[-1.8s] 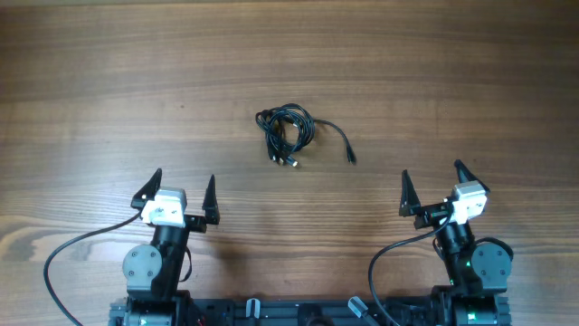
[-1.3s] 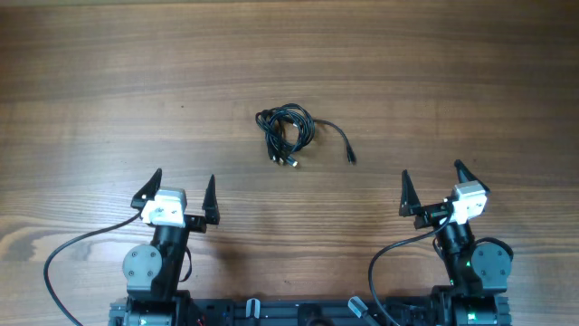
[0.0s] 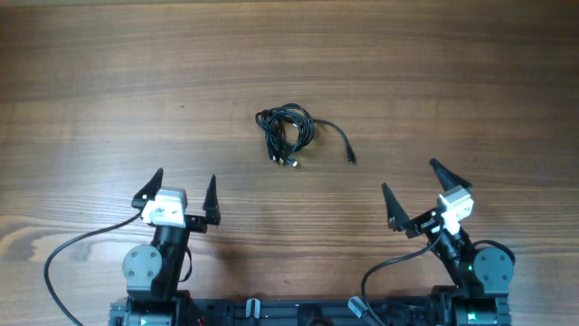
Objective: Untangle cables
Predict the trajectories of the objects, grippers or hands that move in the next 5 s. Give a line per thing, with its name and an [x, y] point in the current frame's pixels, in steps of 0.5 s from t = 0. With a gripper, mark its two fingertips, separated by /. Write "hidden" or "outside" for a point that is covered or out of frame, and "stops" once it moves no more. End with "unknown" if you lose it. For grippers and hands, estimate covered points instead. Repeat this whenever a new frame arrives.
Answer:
black cable with black plugs: [298, 132] [298, 132] [298, 132] [298, 132] [298, 132] [300, 132] [303, 133] [307, 133] [308, 134] stops
black cable with silver plugs: [284, 132] [284, 132] [284, 132] [284, 132] [285, 132] [288, 133] [291, 133] [294, 134] [295, 135] stops
robot's left gripper: [163, 170]/[212, 176] [170, 164]/[220, 177] [196, 133]/[239, 151] [239, 101]/[271, 114] [262, 106]/[294, 106] [281, 130]/[299, 122] [289, 137]/[309, 131] [286, 140]/[316, 134] [298, 147]/[337, 150] [300, 146]/[336, 149] [303, 148]/[331, 150]
robot's right gripper: [385, 184]/[430, 161] [379, 187]/[421, 162] [378, 163]/[417, 141] [372, 130]/[405, 121] [367, 126]/[396, 126] stops

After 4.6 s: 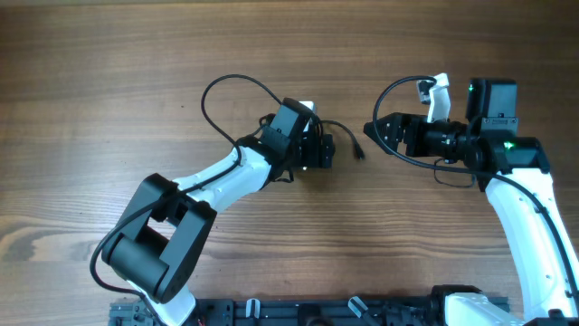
black cable with black plugs: [308, 135] [311, 137] [312, 138] [311, 135] [314, 125] [317, 126] [322, 127] [329, 129] [333, 132] [335, 130] [341, 124]
black cable with silver plugs: [295, 136] [298, 139] [299, 140] [299, 137] [302, 125] [303, 123] [309, 122] [318, 126] [322, 128] [324, 128] [326, 121]
robot's left gripper: [301, 146]/[334, 149] [304, 149]/[330, 151] [318, 152]/[320, 152] [315, 142]/[315, 142] [306, 127]/[306, 127] [300, 127]/[300, 127] [306, 128]/[306, 128] [314, 133]/[314, 133] [317, 124]/[317, 124] [329, 131]/[329, 131] [313, 119]/[314, 119]
robot's right gripper: [366, 128]/[395, 130] [366, 130]/[395, 131] [367, 130]/[396, 132] [367, 130]/[396, 133] [350, 138]/[379, 137] [338, 124]/[359, 120] [343, 118]/[359, 116] [356, 120]/[361, 120] [341, 116]/[356, 111] [325, 119]/[332, 120] [368, 117]/[369, 117]

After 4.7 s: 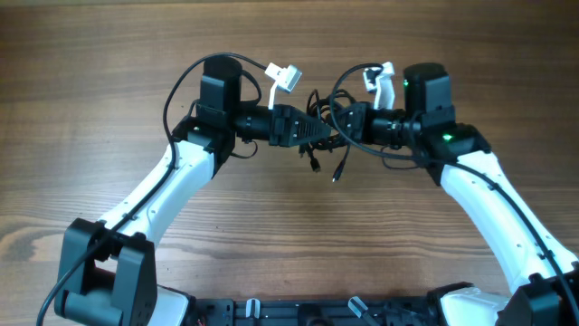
black cable with black plugs: [334, 129] [346, 121] [358, 114] [347, 132] [344, 137] [342, 125] [340, 124] [336, 131] [340, 138] [342, 141] [345, 141]
black cable with silver plugs: [323, 128] [327, 117] [332, 107] [328, 122] [328, 129] [323, 126] [317, 134] [311, 138] [312, 131] stops
robot's left gripper: [329, 130]/[329, 130] [307, 115]/[307, 115] [301, 106]/[301, 106] [315, 114]/[315, 115] [320, 125]/[320, 125] [328, 130]/[327, 131] [329, 121]/[321, 139] [308, 122]/[311, 108] [297, 116]/[302, 107] [275, 113]/[292, 107] [304, 111]/[312, 112]
robot's right gripper: [331, 119]/[332, 119] [377, 121]/[378, 121] [374, 118]/[375, 119] [366, 106]/[382, 109] [355, 123]/[359, 107] [342, 103]/[343, 102] [371, 101]/[372, 101] [369, 118]/[369, 118] [411, 142]/[412, 142] [379, 147]/[417, 162] [371, 123]/[406, 136]

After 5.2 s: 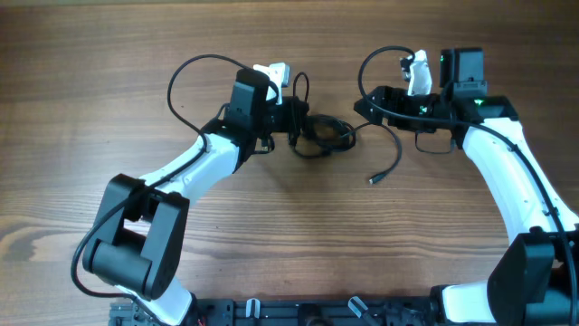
black cable with black plugs: [346, 140] [353, 146] [351, 147] [351, 147] [360, 143] [372, 137] [385, 131] [394, 109] [416, 89] [414, 95] [412, 154]
black cable with silver plugs: [315, 127] [323, 130] [318, 131] [317, 129] [320, 132] [321, 141] [321, 149] [304, 161] [295, 163] [296, 172] [295, 173]
robot's left gripper: [308, 105]/[308, 105] [323, 101]/[323, 101] [327, 103]/[327, 103] [328, 98]/[328, 98] [303, 98]/[304, 98] [292, 126]/[292, 126] [276, 143]/[276, 143] [261, 153]/[261, 153] [254, 159]/[254, 159] [241, 162]/[242, 162] [238, 163]/[241, 162]
robot's right gripper: [356, 106]/[383, 112] [331, 117]/[343, 117] [321, 117]/[328, 117] [320, 119]/[320, 119] [372, 93]/[373, 94] [400, 82]/[400, 82] [466, 95]/[467, 95] [509, 49]/[510, 50] [562, 7]/[563, 7] outside outside

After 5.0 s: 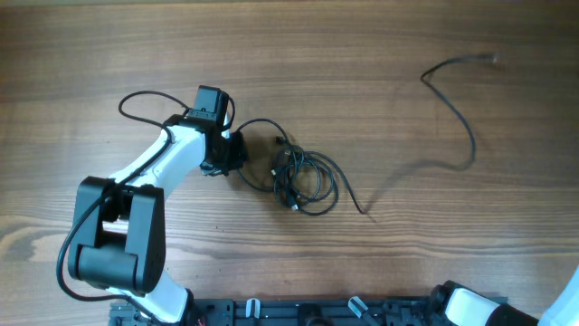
black cable with black plugs: [412, 154] [416, 168] [416, 168] [416, 168] [415, 167] [399, 133] [395, 85] [434, 81] [514, 87] [520, 122] [505, 118]
black cable with silver plugs: [295, 173] [295, 173] [298, 171] [298, 171] [298, 171] [305, 149] [325, 99] [345, 60] stops
robot's left gripper: [238, 163]/[241, 162] [237, 166]/[256, 159] [247, 148]/[262, 138] [239, 145]/[252, 135] [239, 145]/[252, 134] [237, 145]/[251, 135] [236, 146]/[251, 135] stops
robot's right gripper: outside [478, 40]/[492, 53] [381, 117]/[407, 119] [363, 190]/[387, 190] [355, 220]/[377, 222] [351, 156]/[352, 156] [376, 3]/[376, 3] outside outside outside [528, 43]/[564, 75]

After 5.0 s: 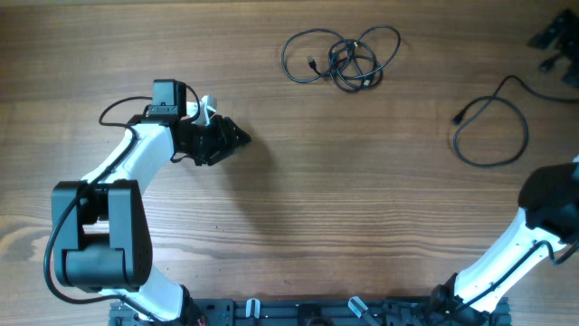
black cable with black plugs: [505, 118] [504, 118] [500, 120] [504, 119] [525, 114] [539, 110] [528, 109] stops
black cable with silver plugs: [345, 60] [345, 60] [345, 60] [345, 60] [345, 60] [345, 60] [345, 60] [344, 60] [340, 67] [328, 98] [314, 129]
robot's left gripper: [237, 149]/[250, 139] [236, 150]/[249, 140] [235, 150]/[249, 140] [235, 150]/[249, 140] [235, 148]/[249, 138] [235, 148]/[248, 139] [248, 148]/[262, 142] [202, 105]/[225, 96] [158, 123]/[182, 105] [157, 126]/[183, 106] [178, 127]/[207, 109]
robot's right gripper: [528, 43]/[564, 75] [476, 95]/[493, 108] [476, 91]/[488, 100] [486, 89]/[486, 89] outside [566, 60]/outside [446, 21]/[480, 42] [364, 60]/[388, 69] [322, 84]/[339, 85] [299, 135]/[314, 134] [310, 91]/[335, 88]

